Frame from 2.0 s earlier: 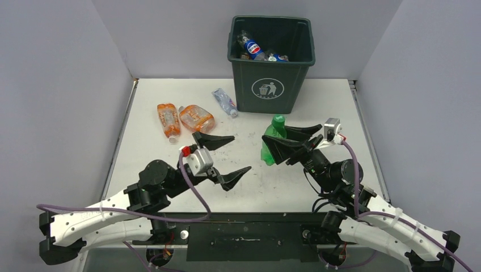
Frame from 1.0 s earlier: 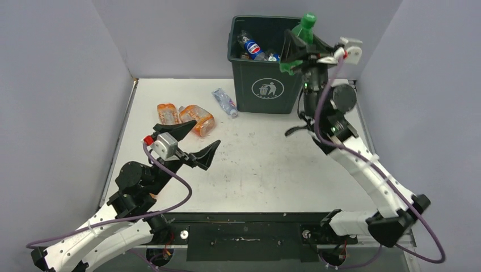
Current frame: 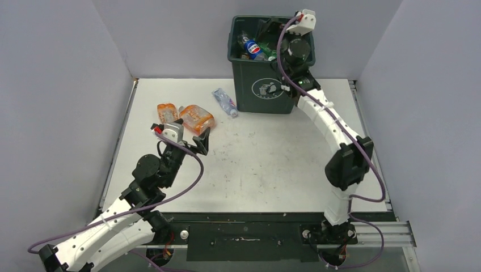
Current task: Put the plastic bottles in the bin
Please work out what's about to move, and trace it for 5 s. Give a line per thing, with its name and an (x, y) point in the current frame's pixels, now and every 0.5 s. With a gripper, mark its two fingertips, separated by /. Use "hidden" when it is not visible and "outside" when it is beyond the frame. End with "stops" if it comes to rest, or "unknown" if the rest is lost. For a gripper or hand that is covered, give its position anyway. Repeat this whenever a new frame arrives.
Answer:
small orange juice bottle: hidden (150, 185) (150, 185) (150, 185) (151, 184) (152, 185) (152, 185) (151, 187) (146, 188) (140, 189) (140, 188)
robot's left gripper: (184, 119)/(210, 127) (155, 125)/(179, 117) (128, 170)/(146, 154) (134, 181)/(151, 165) (148, 175)/(157, 166) (150, 173)/(167, 160) (147, 176)/(159, 155) (156, 202)/(159, 180) (150, 177)/(158, 154) (121, 180)/(136, 161) (126, 189)/(143, 175)
robot's right gripper: (259, 22)/(283, 27) (250, 117)/(269, 116) (234, 144)/(251, 141) (220, 150)/(236, 144) (223, 146)/(241, 141) (234, 155)/(251, 149) (224, 165)/(240, 157) (218, 169)/(234, 160) (219, 170)/(235, 161) (210, 173)/(226, 165) (208, 173)/(222, 164)

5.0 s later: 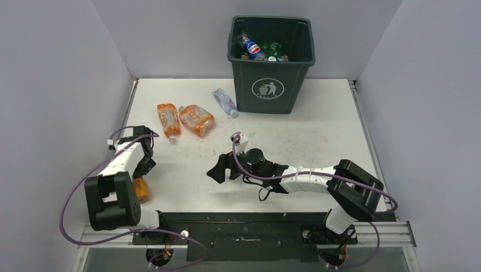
small orange juice bottle: (140, 188) (144, 187) (156, 170) (210, 138) (227, 140) (225, 143) (225, 143) (246, 117) (278, 83) (293, 23) (280, 54)
robot's left gripper: (126, 189)/(143, 174) (135, 190)/(147, 179) (142, 170)/(151, 161) (216, 130)/(225, 133) (233, 132)/(238, 143) (230, 134)/(236, 147) (229, 136)/(234, 148) (218, 125)/(232, 148) (172, 115)/(198, 122) (151, 119)/(178, 116) (152, 120)/(179, 116)
robot's right gripper: (208, 173)/(222, 164) (208, 168)/(222, 159) (213, 167)/(228, 158) (230, 158)/(246, 144) (242, 147)/(259, 133) (226, 136)/(243, 125) (223, 136)/(230, 130) (229, 129)/(237, 123) (281, 74)/(294, 73) (304, 8)/(316, 13) (263, 24)/(287, 30)

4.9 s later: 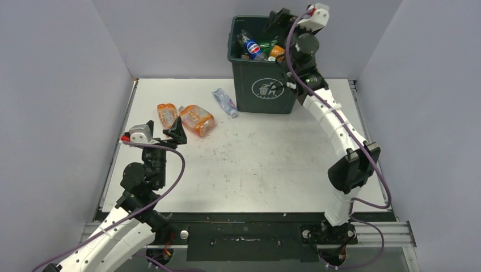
slim crushed orange-label bottle: (169, 122) (169, 122) (170, 120) (166, 118) (163, 115) (163, 113) (205, 120) (248, 128) (255, 131) (261, 132) (269, 130)
robot's left gripper: (152, 120)/(179, 116) (158, 118)/(181, 110) (159, 137)/(173, 128) (164, 140)/(176, 133) (170, 139)/(176, 137) (166, 130)/(172, 128) (213, 133)/(218, 137) (233, 152)/(237, 158) (234, 154)/(238, 160) (231, 143)/(244, 161) (222, 139)/(225, 159)
robot's right gripper: (271, 13)/(295, 21) (245, 103)/(265, 103) (239, 141)/(257, 138) (241, 142)/(259, 138) (242, 142)/(260, 139) (248, 140)/(266, 136) (257, 124)/(273, 116) (257, 123)/(270, 114) (248, 121)/(261, 113) (259, 117)/(261, 115) (274, 113)/(274, 111)

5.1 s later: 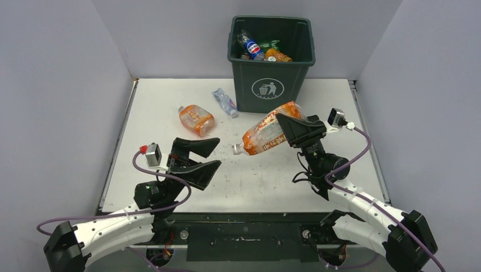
slim crushed orange-label bottle: (270, 130) (271, 130) (264, 126) (244, 117) (243, 148) (245, 175) (245, 175) (247, 172) (258, 159) (250, 161) (250, 162)
robot's left gripper: (221, 138)/(222, 159) (252, 142)/(248, 157) (260, 140)/(259, 147) (240, 132)/(239, 142) (233, 140)/(238, 155) (233, 169)/(230, 185) (237, 172)/(233, 187) (240, 167)/(236, 183) (237, 153)/(240, 183) (255, 161)/(250, 186) (258, 178)/(258, 181)
robot's right gripper: (278, 112)/(277, 110) (280, 115)/(279, 111) (284, 118)/(283, 114) (276, 126)/(285, 112) (288, 126)/(306, 106) (260, 160)/(269, 137) (247, 183)/(255, 159) (238, 185)/(241, 175) (244, 169)/(248, 158) (238, 168)/(240, 157) (241, 163)/(248, 140)

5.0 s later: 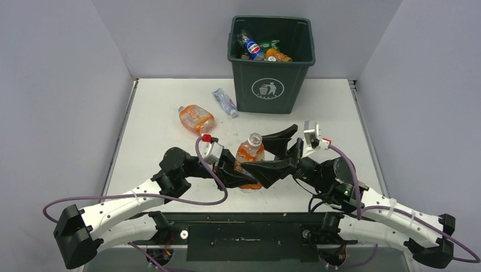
slim crushed orange-label bottle: (250, 162) (251, 163) (257, 149) (303, 44) (286, 51) hidden (295, 57) stops
wide orange-label bottle: (196, 119) (196, 119) (196, 119) (196, 119) (196, 119) (196, 119) (196, 119) (199, 118) (203, 117) (206, 114) (207, 113)
robot's left gripper: (258, 178)/(258, 180) (258, 178)/(257, 180) (252, 156)/(255, 184) (201, 126)/(222, 143) (184, 123)/(209, 126) (170, 125)/(188, 112) (175, 134)/(188, 119) (189, 128)/(194, 120) (191, 123)/(192, 122) (188, 135)/(190, 132) (181, 122)/(191, 106)
robot's right gripper: (242, 162)/(250, 138) (243, 144)/(254, 125) (246, 128)/(253, 122) (322, 9)/(330, 12) outside/(304, 7) (272, 32)/(296, 36) (238, 104)/(258, 100) (233, 120)/(251, 116) (234, 118)/(252, 114) (232, 121)/(250, 118) (226, 127)/(245, 125)

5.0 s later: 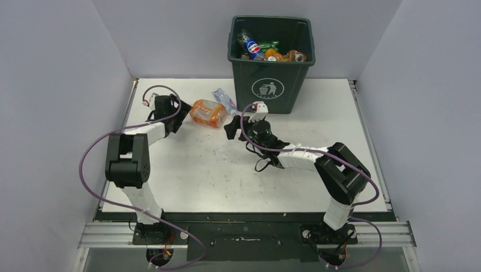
wide orange-label bottle: (207, 113) (206, 113) (206, 113) (206, 113) (197, 112) (203, 124) (217, 138) (225, 141) (260, 61) (263, 35) (251, 39)
robot's left gripper: (181, 123)/(191, 107) (181, 112)/(188, 95) (189, 107)/(191, 100) (191, 107)/(192, 102) (174, 101)/(176, 96) (193, 99)/(196, 98) (215, 107)/(218, 108) (218, 107)/(221, 109) (187, 102)/(199, 103) (183, 116)/(197, 111) (183, 119)/(197, 108)
robot's right gripper: (226, 126)/(244, 124) (216, 117)/(234, 114) (213, 117)/(231, 114) (213, 120)/(230, 117) (216, 111)/(234, 106) (232, 117)/(244, 109) (227, 136)/(235, 125) (227, 142)/(231, 136) (264, 70)/(274, 68) (259, 15)/(281, 19) (249, 36)/(273, 35)

